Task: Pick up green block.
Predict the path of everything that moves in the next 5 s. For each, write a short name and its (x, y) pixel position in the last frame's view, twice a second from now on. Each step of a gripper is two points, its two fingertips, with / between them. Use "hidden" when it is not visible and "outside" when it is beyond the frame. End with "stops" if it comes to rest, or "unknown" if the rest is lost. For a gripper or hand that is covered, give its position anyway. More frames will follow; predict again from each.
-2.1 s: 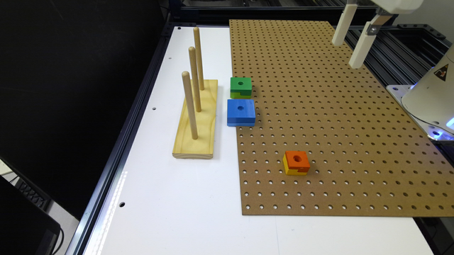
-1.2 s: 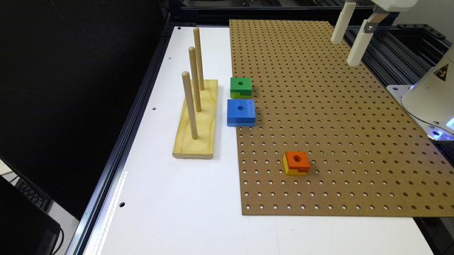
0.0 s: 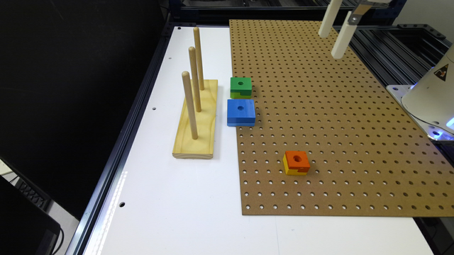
robot gripper: (336, 57)/(322, 36) (318, 56)/(307, 35) (305, 50)/(296, 30) (299, 48)/(291, 29) (287, 48)/(279, 29) (268, 47)/(263, 29) (252, 47)/(249, 29) (245, 55)/(243, 36) (242, 68)/(241, 48) stops

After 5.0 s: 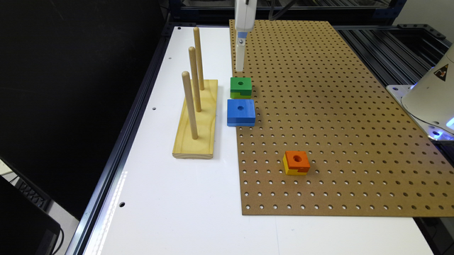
green block: (241, 88) (241, 88) (241, 88) (241, 88) (241, 88) (241, 88) (241, 88) (241, 88) (241, 88) (241, 87) (242, 75)
robot gripper: (239, 70)/(239, 50) (240, 73)/(240, 52) (239, 81)/(239, 60) (240, 81)/(240, 61) (239, 88)/(239, 67) (238, 94)/(238, 72) (238, 97)/(238, 76) (238, 103)/(238, 83) (238, 100)/(238, 86) (237, 99)/(238, 85) (238, 88)/(238, 75)

